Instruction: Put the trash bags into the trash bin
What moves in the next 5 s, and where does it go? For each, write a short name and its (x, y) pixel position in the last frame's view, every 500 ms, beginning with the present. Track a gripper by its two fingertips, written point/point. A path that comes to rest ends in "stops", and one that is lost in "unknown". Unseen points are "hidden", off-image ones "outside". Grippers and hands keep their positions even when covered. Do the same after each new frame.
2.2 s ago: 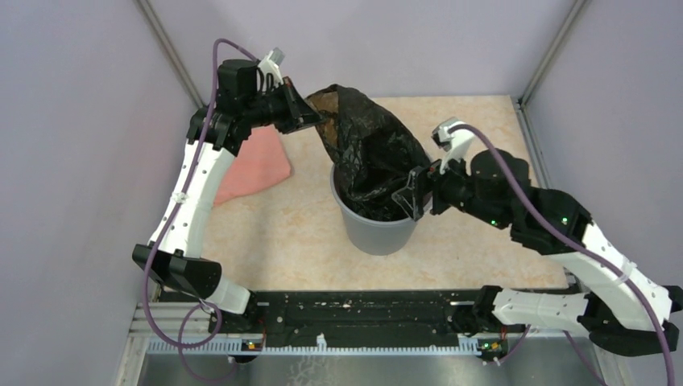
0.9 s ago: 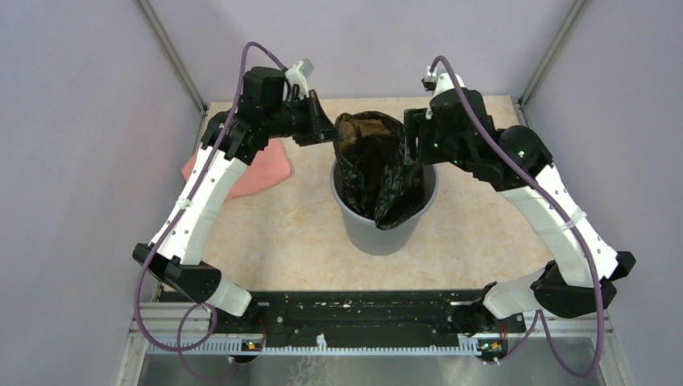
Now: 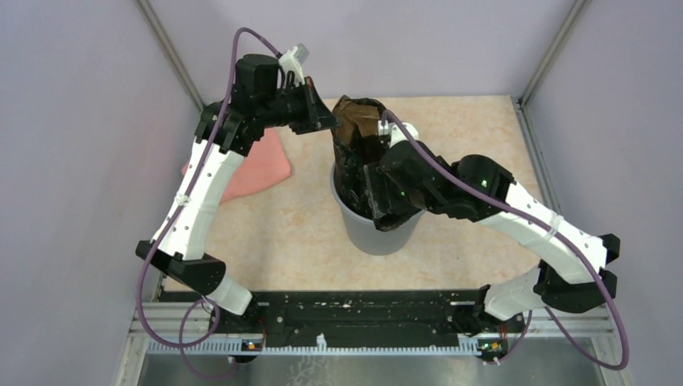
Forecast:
black trash bag: (374, 166) (376, 166) (380, 166) (383, 166) stops
robot's left gripper: (340, 122)/(340, 122) (332, 124)/(332, 124) (325, 128)/(325, 128) (323, 142)/(323, 142) (324, 155)/(324, 155) (325, 150)/(325, 150) (326, 148)/(326, 148) (326, 150)/(326, 150) (325, 157)/(325, 157) stops
robot's right gripper: (371, 201)/(396, 192) (396, 185)/(396, 185) (444, 145)/(444, 145) (441, 149)/(441, 149) (442, 152)/(450, 153) (418, 126)/(443, 122) (382, 130)/(401, 121) (390, 107)/(390, 107) (385, 111)/(396, 108) (368, 126)/(385, 117) (381, 124)/(381, 123)

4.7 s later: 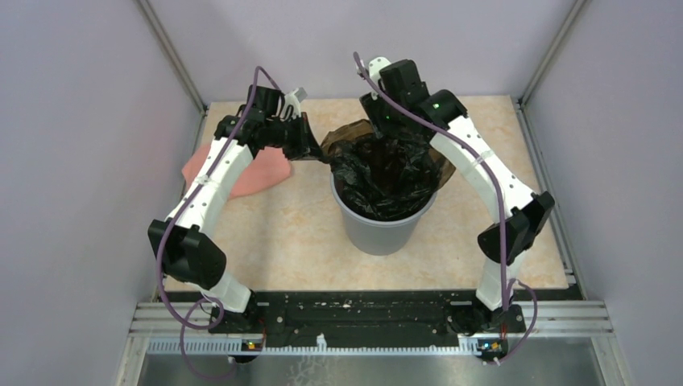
black trash bag: (387, 167) (388, 168) (388, 174) (388, 176) (387, 177) (387, 176) (384, 185) stops
robot's left gripper: (326, 156)/(326, 156) (326, 158)/(326, 158) (325, 174)/(325, 174) (324, 178)/(324, 178) (324, 178)/(324, 178) (324, 177)/(324, 177) (324, 178)/(324, 178) (324, 190)/(324, 190) (329, 191)/(329, 191) stops
robot's right gripper: (373, 126)/(384, 120) (382, 114)/(382, 114) (389, 129)/(397, 127) (374, 127)/(399, 118) (367, 194)/(383, 181) (371, 192)/(371, 192) (375, 240)/(375, 240) (387, 249)/(390, 246) (408, 221)/(428, 212) (400, 173)/(424, 168) (413, 162)/(422, 160)

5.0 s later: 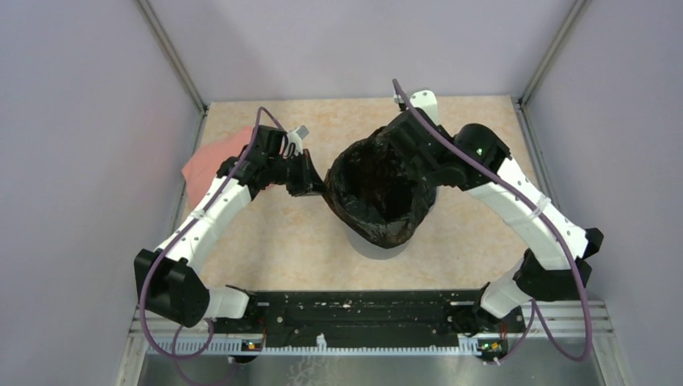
robot's left gripper: (330, 191)/(330, 191) (330, 189)/(330, 189) (330, 191)/(330, 191) (329, 191)/(329, 191) (332, 185)/(332, 185) (335, 177)/(335, 177) (335, 175)/(335, 175) (335, 175)/(335, 175) (333, 185)/(333, 185) stops
robot's right gripper: (416, 161)/(422, 160) (454, 179)/(454, 179) (447, 200)/(447, 200) (447, 209)/(447, 209) (447, 183)/(464, 185) (412, 154)/(428, 151) (412, 146)/(425, 143) (425, 138)/(425, 138) (427, 162)/(427, 162) (433, 159)/(448, 164) (447, 179)/(461, 186)

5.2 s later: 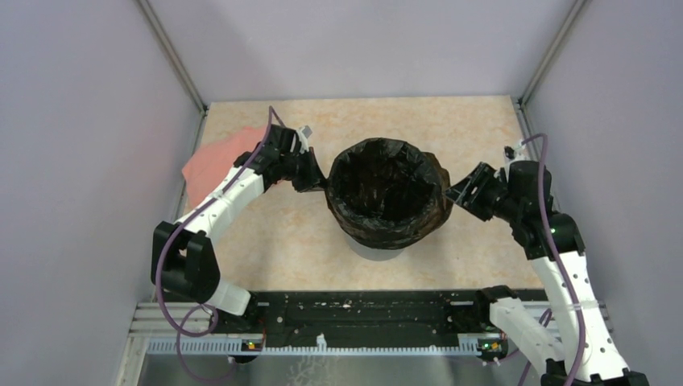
robot's left gripper: (331, 186)/(331, 186) (331, 187)/(331, 187) (331, 187)/(331, 187) (331, 189)/(331, 189) (328, 197)/(328, 197) (324, 203)/(324, 203) (325, 201)/(325, 201) (328, 202)/(328, 202) (312, 208)/(324, 205) (299, 205)/(319, 202) (302, 199)/(320, 196)
robot's right gripper: (445, 191)/(455, 198) (441, 195)/(446, 203) (441, 202)/(445, 207) (440, 209)/(440, 209) (440, 223)/(440, 223) (444, 225)/(444, 225) (451, 223)/(451, 223) (450, 222)/(450, 222) (453, 190)/(473, 201) (430, 146)/(455, 152) (371, 183)/(396, 178)

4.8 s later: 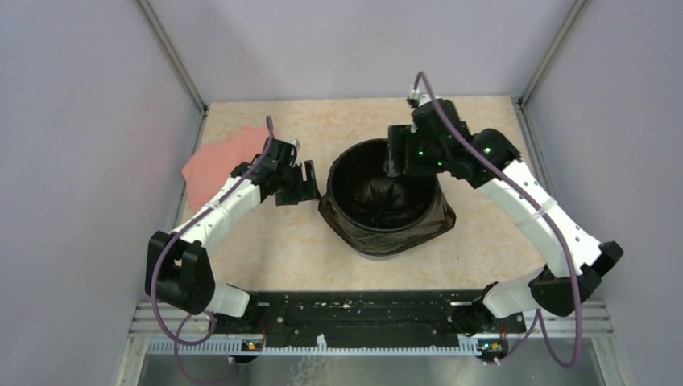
robot's left gripper: (298, 201)/(320, 197) (311, 199)/(320, 197) (316, 196)/(321, 195) (318, 196)/(323, 195) (320, 197)/(324, 196) stops
robot's right gripper: (386, 167)/(412, 165) (369, 200)/(393, 194) (369, 216)/(392, 209) (370, 221)/(392, 215) (369, 224)/(391, 218) (369, 227)/(391, 221) (370, 231)/(391, 225) (372, 235)/(393, 229) (372, 235)/(393, 229) (371, 232)/(394, 226) (371, 228)/(394, 222)

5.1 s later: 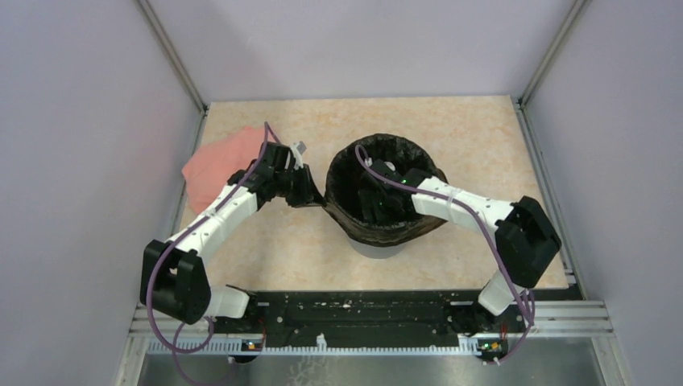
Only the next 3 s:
robot's left gripper: (322, 202)/(325, 201) (318, 197)/(323, 195) (310, 176)/(328, 173) (303, 159)/(327, 161) (295, 165)/(320, 171) stops
robot's right gripper: (371, 226)/(395, 221) (370, 212)/(396, 208) (378, 176)/(407, 174) (411, 164)/(441, 163) (433, 169)/(462, 170) stops

